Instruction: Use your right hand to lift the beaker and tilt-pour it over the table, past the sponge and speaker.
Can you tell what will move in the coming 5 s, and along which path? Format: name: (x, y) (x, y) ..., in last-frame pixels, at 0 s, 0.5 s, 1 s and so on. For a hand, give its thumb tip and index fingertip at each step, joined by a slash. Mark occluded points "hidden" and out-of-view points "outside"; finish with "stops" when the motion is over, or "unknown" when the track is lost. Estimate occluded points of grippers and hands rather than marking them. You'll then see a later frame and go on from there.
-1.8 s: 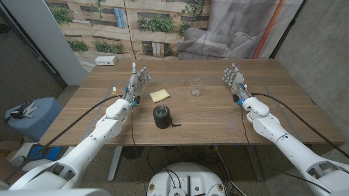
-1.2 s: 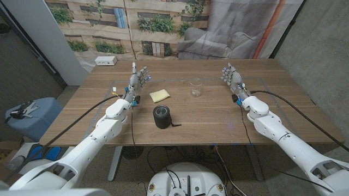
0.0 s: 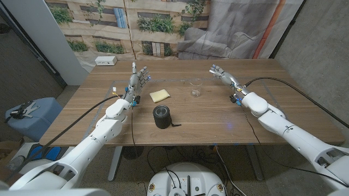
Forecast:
right robot hand: (210, 71)/(213, 65) (202, 77)/(205, 66) (197, 82)/(199, 68) (196, 86)/(199, 71) (196, 89)/(198, 75) (196, 91)/(198, 78) (195, 92)/(197, 79) (194, 92)/(196, 80) (194, 92)/(194, 81) (193, 92)/(192, 82) (192, 91)/(191, 83)

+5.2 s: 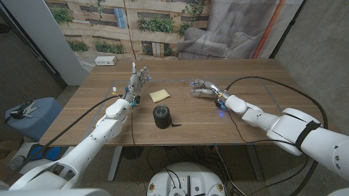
clear glass beaker: (195, 88) (195, 88) (197, 84) (198, 80) (200, 76) (204, 74) (207, 73) (207, 72) (208, 74) (209, 76) (210, 79)
right robot hand: (191, 91)/(191, 83) (191, 91)/(191, 84) (192, 88)/(192, 80) (193, 84)/(194, 76) (195, 79)/(196, 71) (199, 78)/(201, 69) (202, 78)/(204, 68) (204, 78)/(205, 67) (205, 81)/(206, 69) (207, 84)/(206, 72) (209, 87)/(208, 75)

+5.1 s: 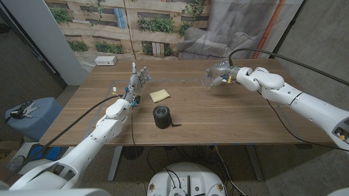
right robot hand: (209, 87)/(208, 76) (211, 89)/(209, 78) (211, 90)/(209, 79) (211, 91)/(209, 80) (210, 90)/(208, 80) (208, 88)/(207, 79) (206, 86)/(206, 78) (205, 85)/(205, 78) (204, 84)/(205, 79) stops

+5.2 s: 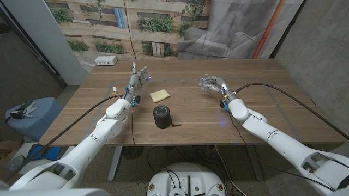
clear glass beaker: (206, 84) (204, 86) (202, 88) stops
right robot hand: (202, 85)/(203, 79) (199, 87)/(201, 81) (197, 88)/(200, 82) (195, 89)/(198, 84) (194, 90)/(198, 84) (195, 91)/(197, 84) (195, 91)/(197, 83) (195, 91)/(198, 82) (196, 90)/(198, 81) (196, 91)/(200, 79) (197, 91)/(201, 78)

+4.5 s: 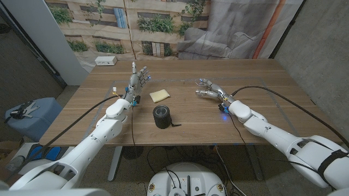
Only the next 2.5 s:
right robot hand: (196, 91)/(200, 79) (197, 91)/(201, 78) (198, 89)/(203, 76) (204, 84)/(208, 72) (211, 77)/(215, 70) (220, 72)/(224, 70)

